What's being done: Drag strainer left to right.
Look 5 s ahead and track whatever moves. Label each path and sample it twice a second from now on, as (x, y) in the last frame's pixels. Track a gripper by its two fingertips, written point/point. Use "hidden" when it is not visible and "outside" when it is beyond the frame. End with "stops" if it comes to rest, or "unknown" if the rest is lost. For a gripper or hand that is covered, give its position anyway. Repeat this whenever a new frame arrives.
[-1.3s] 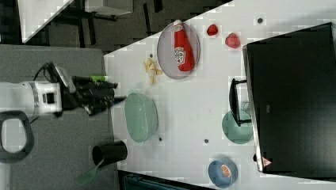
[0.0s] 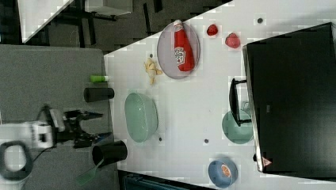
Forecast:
green oval strainer: (141, 117) (141, 117) (141, 117) (142, 117) (145, 117) (148, 118) (153, 118) (165, 116) (176, 113) (187, 112) (197, 113)
robot gripper: (103, 115)/(111, 134) (110, 118)/(116, 136) (126, 116)/(130, 134) (145, 111)/(147, 131) (148, 110)/(150, 130) (151, 108)/(154, 130) (157, 106)/(159, 129) (171, 103)/(172, 127) (184, 100)/(185, 125) (197, 98)/(197, 124) (211, 97)/(210, 124)

